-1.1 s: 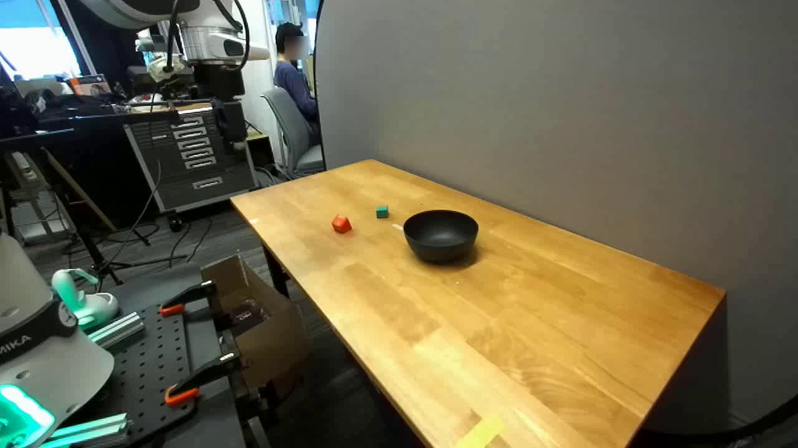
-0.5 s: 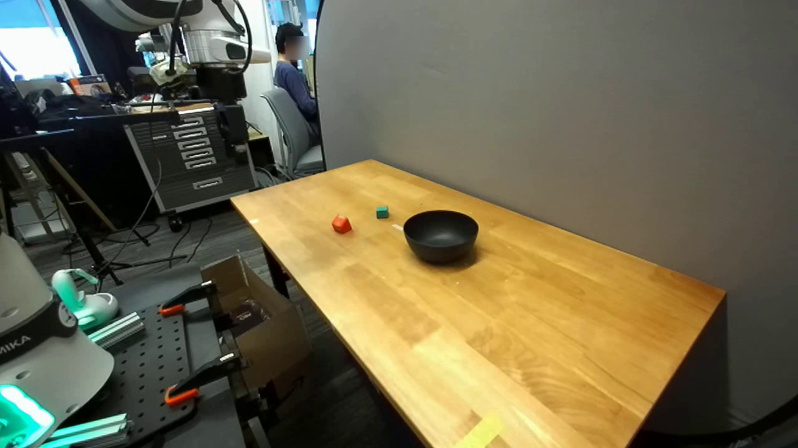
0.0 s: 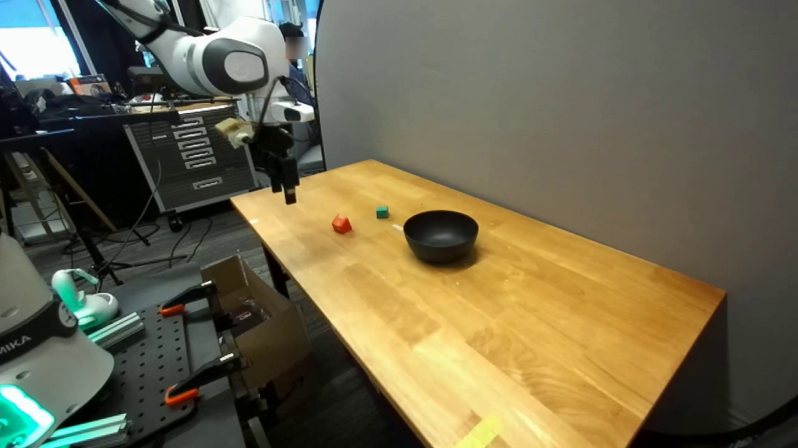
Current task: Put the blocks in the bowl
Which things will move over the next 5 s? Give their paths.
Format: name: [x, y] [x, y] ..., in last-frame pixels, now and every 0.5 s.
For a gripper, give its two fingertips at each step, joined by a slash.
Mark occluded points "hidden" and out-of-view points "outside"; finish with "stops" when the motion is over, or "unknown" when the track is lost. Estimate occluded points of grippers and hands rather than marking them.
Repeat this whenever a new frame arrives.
red block: [342, 224] [342, 224] [342, 224] [349, 221] [360, 217] [405, 197] [438, 222] [453, 238] stops
gripper: [291, 202]/[278, 191] [327, 221]/[311, 210] [343, 233]/[325, 222] [346, 232]/[335, 226] [367, 223]/[358, 221] [411, 201]/[404, 201] [426, 210]/[419, 209] [389, 210]/[380, 204] [367, 208]/[355, 202] [382, 214]/[363, 209] [392, 214]/[376, 211]

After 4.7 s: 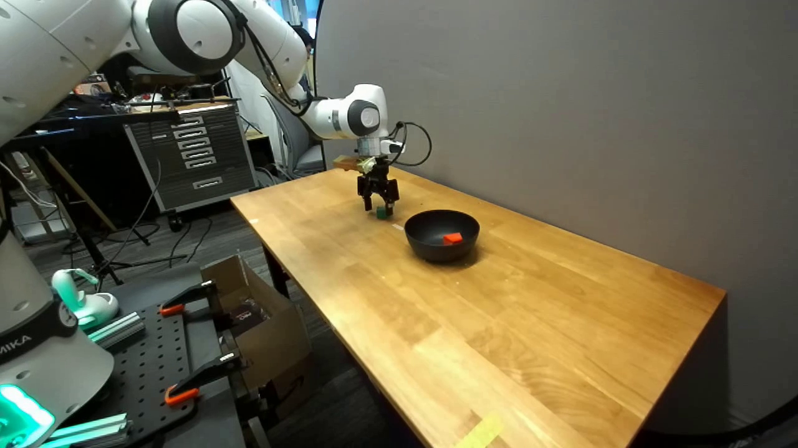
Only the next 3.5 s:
green block: [383, 212] [384, 213] [403, 196] [424, 195] [432, 220] [436, 234] stops
gripper: [389, 214]/[369, 210] [392, 214]/[381, 213] [413, 194]/[403, 195] [434, 195]/[428, 195] [431, 207]/[424, 206] [373, 205]/[363, 201] [306, 195]/[298, 184] unknown

